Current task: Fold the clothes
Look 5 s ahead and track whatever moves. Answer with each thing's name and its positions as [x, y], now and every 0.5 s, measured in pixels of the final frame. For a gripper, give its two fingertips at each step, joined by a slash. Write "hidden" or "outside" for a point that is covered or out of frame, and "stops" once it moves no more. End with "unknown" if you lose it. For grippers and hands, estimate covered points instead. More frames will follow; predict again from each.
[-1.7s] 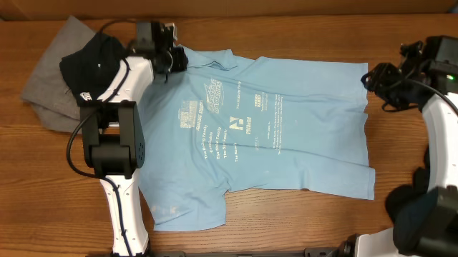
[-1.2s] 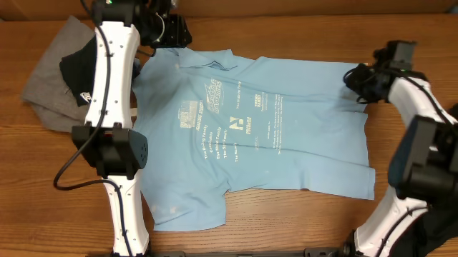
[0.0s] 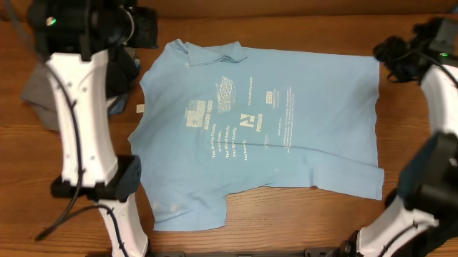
robot's left gripper: [127, 29]/[154, 30] [109, 87]/[138, 85] [182, 162]/[205, 164] [212, 208]/[235, 218] [213, 219]/[219, 222] [211, 216]/[222, 222] [207, 217]/[209, 218] [207, 165]/[211, 168] [199, 171]/[213, 180] [186, 197]/[201, 204] [185, 209]/[187, 209]
robot's right gripper: [376, 48]/[390, 60] [394, 62]/[414, 79] [378, 84]/[398, 103] stops

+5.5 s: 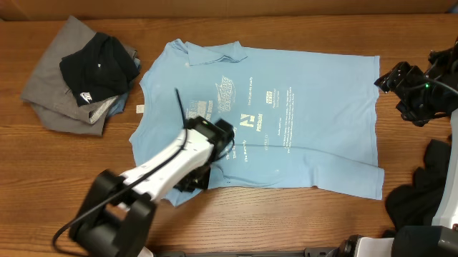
robot's left gripper: [177, 188]/[177, 188] [171, 157]/[176, 158] [170, 189]/[182, 192] [168, 195]/[181, 196] [170, 192]/[178, 192] [171, 195]/[173, 195] [163, 182]/[164, 182] [144, 154]/[150, 153] [155, 149]/[174, 150] [165, 148]/[178, 149] [172, 161]/[177, 162]
robot's right gripper: [375, 84]/[396, 106] [375, 84]/[396, 106] [375, 85]/[396, 106] [375, 84]/[396, 106] [375, 85]/[396, 106] [375, 85]/[397, 106] [376, 85]/[399, 106] [380, 88]/[406, 112] [380, 109]/[403, 134] [387, 125]/[407, 152] [387, 124]/[406, 151]

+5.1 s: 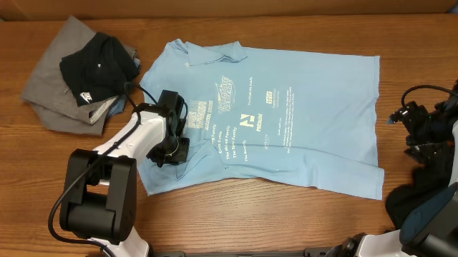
robot's left gripper: [172, 163]/[175, 163] [162, 156]/[162, 156] [152, 146]/[155, 146] [151, 143]/[158, 144] [155, 115]/[161, 115] [163, 123]/[168, 123] [156, 119]/[162, 119] [169, 123]/[180, 124] [186, 139]/[200, 143] [188, 147]/[196, 149] [190, 149]/[191, 149]
robot's right gripper: [387, 124]/[406, 150] [386, 123]/[405, 150] [384, 128]/[403, 155] [357, 166]/[370, 184] [352, 185]/[357, 192] [379, 200]/[382, 204] [381, 192]/[387, 203] [382, 177]/[390, 191] [370, 172]/[382, 191] [370, 170]/[382, 191] [367, 174]/[380, 196]

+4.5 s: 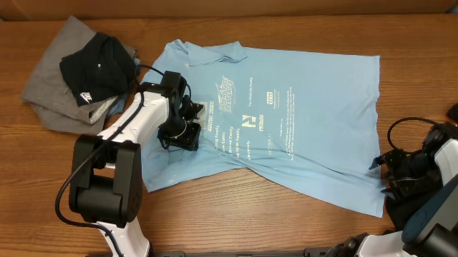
robot's left gripper: [188, 147]/[196, 149] [190, 149]/[191, 149] [189, 140]/[189, 140] [188, 142]/[188, 142] [186, 137]/[186, 137] [186, 134]/[186, 135] [186, 135]/[186, 135] [179, 134]/[179, 134] stops
robot's right gripper: [370, 170]/[382, 191] [367, 174]/[380, 196] [362, 190]/[374, 212] [370, 199]/[370, 199] [383, 170]/[384, 171] [376, 156]/[377, 157] [375, 155]/[382, 169] [366, 177]/[372, 190] [365, 177]/[369, 186] [365, 175]/[370, 184] [368, 182]/[368, 182]

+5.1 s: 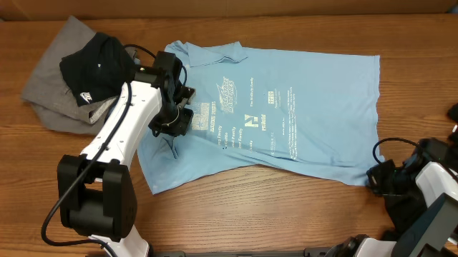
robot's left gripper: [178, 133]/[178, 133] [177, 137]/[177, 137] [175, 128]/[175, 128] [175, 119]/[176, 120] [170, 105]/[170, 105] [159, 106]/[179, 112] [186, 115]/[201, 120] [204, 124]/[205, 124] [197, 123]/[205, 126] [196, 120]/[206, 122] [200, 124]/[201, 124]
robot's right gripper: [367, 185]/[367, 186] [372, 190]/[372, 190] [392, 155]/[392, 155] [379, 128]/[379, 128] [375, 116]/[375, 116] [369, 108]/[380, 126] [360, 118]/[372, 136] stops

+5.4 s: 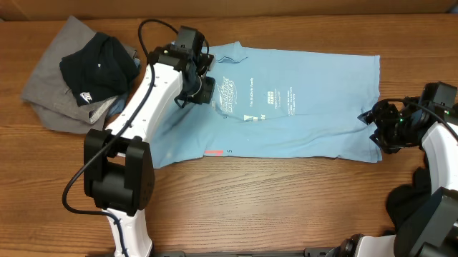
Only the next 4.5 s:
robot's left gripper: [203, 97]/[203, 97] [176, 105]/[190, 108] [164, 126]/[170, 127] [167, 117]/[167, 117] [159, 114]/[173, 114] [170, 124]/[170, 124] [165, 106]/[166, 106] [158, 100]/[158, 100] [150, 109]/[170, 109] [152, 104]/[169, 104]

